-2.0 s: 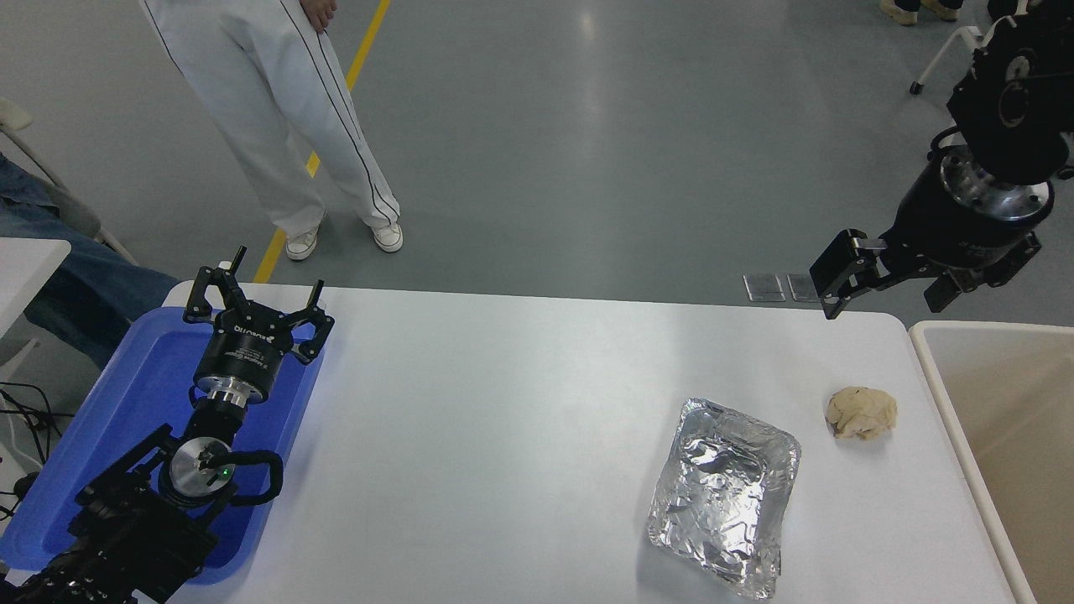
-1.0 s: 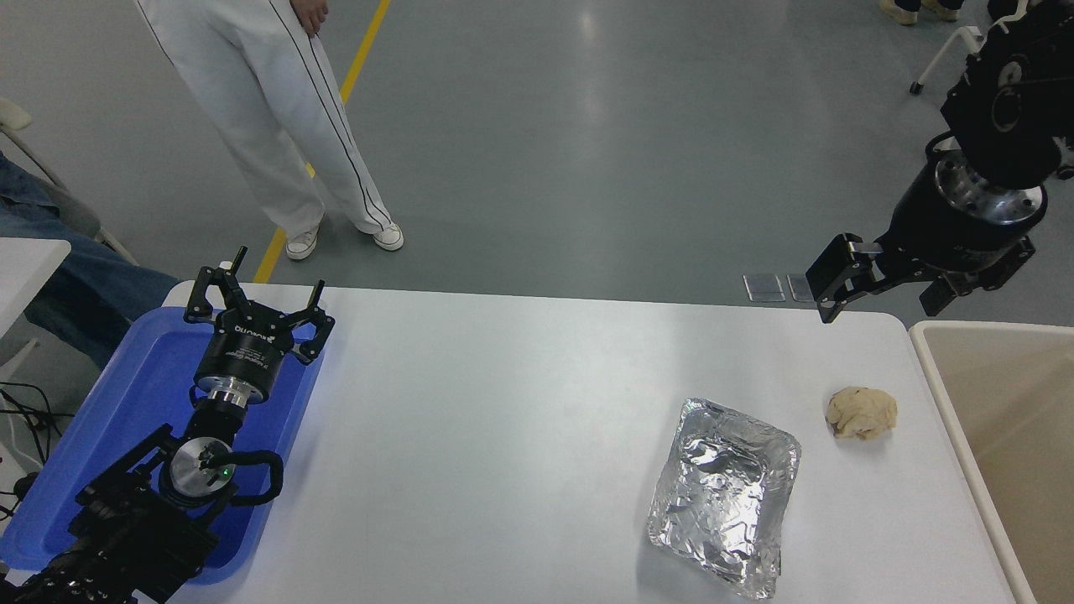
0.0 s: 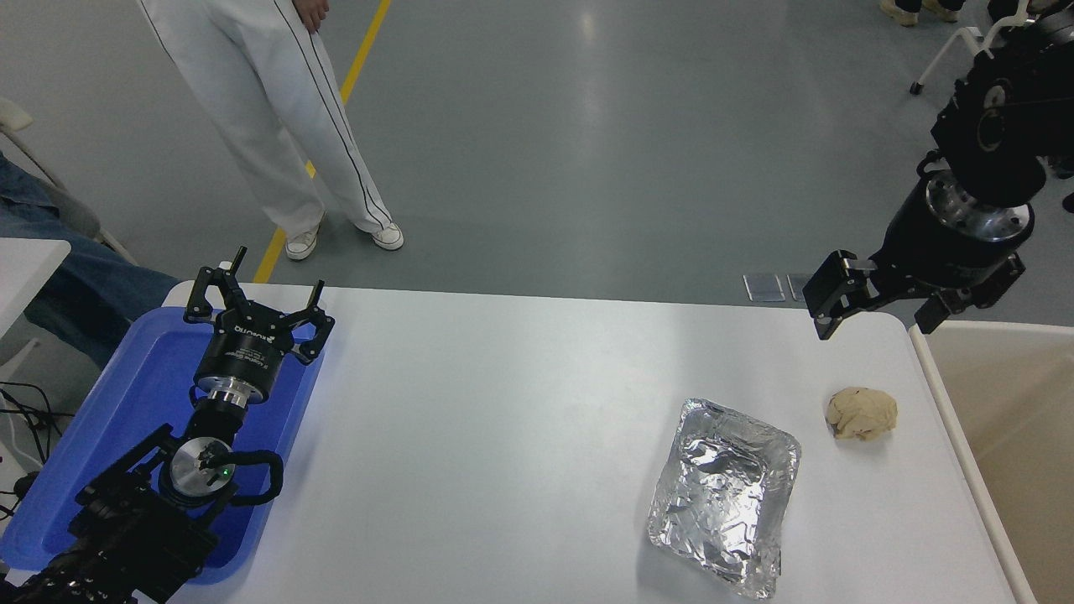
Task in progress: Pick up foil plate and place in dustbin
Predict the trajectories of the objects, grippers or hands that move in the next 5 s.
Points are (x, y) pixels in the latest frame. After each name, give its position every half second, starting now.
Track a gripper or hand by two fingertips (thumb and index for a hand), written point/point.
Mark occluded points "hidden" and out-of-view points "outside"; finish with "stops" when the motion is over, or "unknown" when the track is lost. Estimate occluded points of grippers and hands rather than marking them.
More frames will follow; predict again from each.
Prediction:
silver foil tray: (725, 495) (725, 495) (725, 495) (725, 495) (725, 495) (726, 496) (732, 501) (733, 496) (759, 469) (802, 422) (838, 340)
robot's right gripper: (830, 325)/(924, 320) (810, 380)/(897, 392) (802, 393)/(880, 417) (763, 459)/(833, 482) (755, 488)/(820, 509) (769, 507)/(792, 516) (778, 516)/(778, 516) (785, 506)/(785, 506) (812, 477)/(812, 477) (853, 424)/(853, 424) (895, 312)/(895, 312)

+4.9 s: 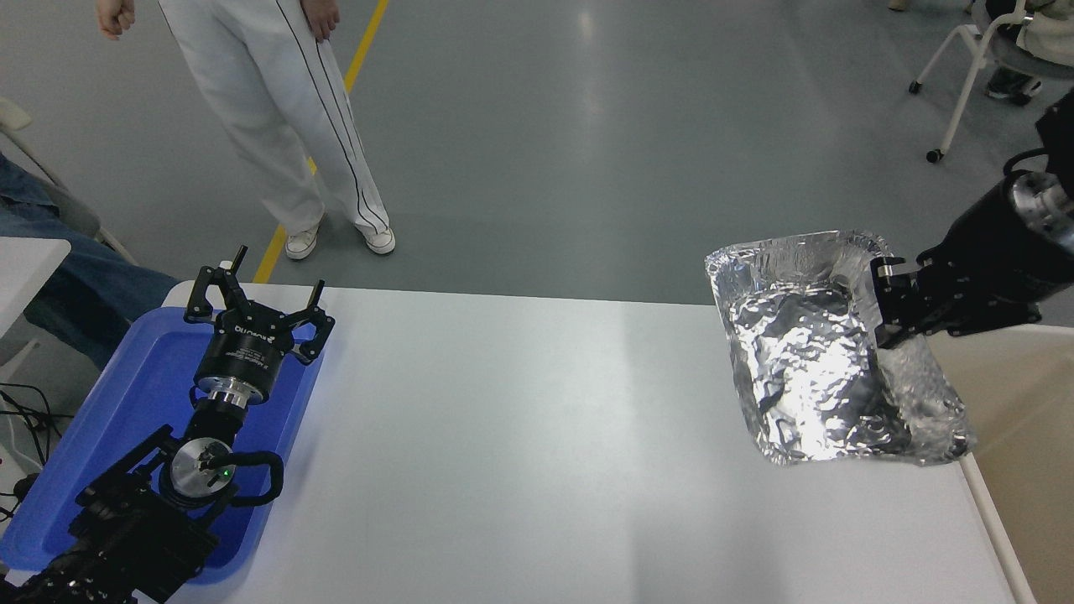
silver foil tray: (834, 349) (858, 291) (976, 325) (1059, 386) (1072, 395) (1072, 397) (1072, 398) (1072, 414) (1072, 430) (1072, 451) hidden
left hand: (129, 25)/(117, 37) (153, 24)/(144, 33) (163, 38)/(155, 47) (187, 26)/(179, 36) (223, 38)/(217, 46) (235, 44)/(229, 52) (238, 45)/(232, 54) stops
right hand: (317, 39)/(326, 39) (316, 37)/(324, 40) (322, 33)/(331, 38) (360, 48)/(370, 53) (388, 57)/(400, 64) stops
robot's right gripper: (890, 333)/(890, 333) (917, 263)/(917, 263) (1058, 321)/(1058, 321) outside outside outside outside outside outside outside outside

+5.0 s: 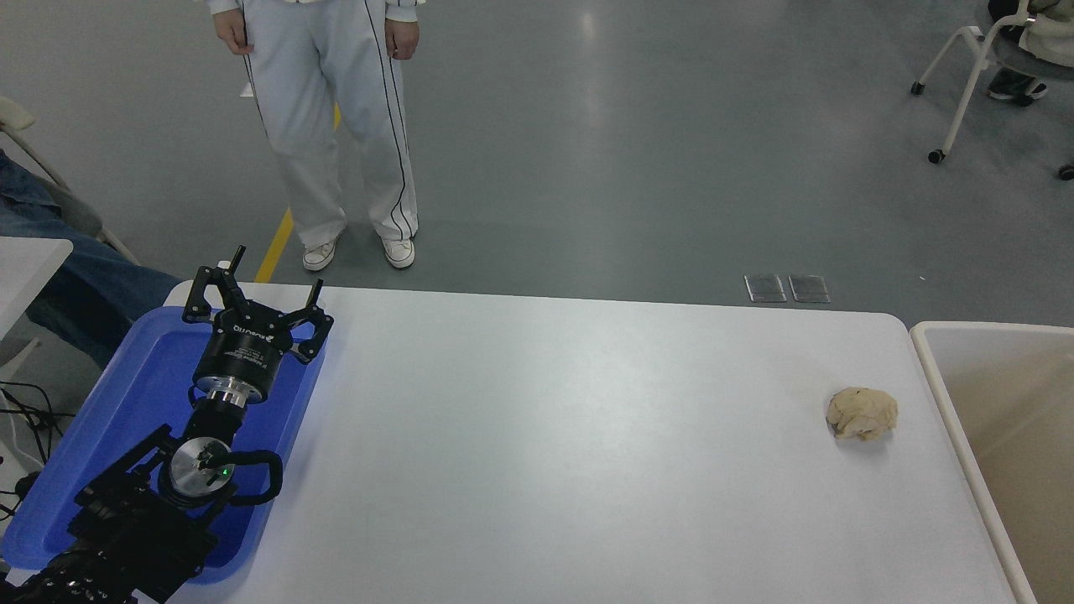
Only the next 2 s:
robot's right gripper: outside outside (1048, 384)/outside (957, 365)/(1051, 391) (880, 293)/(979, 297)

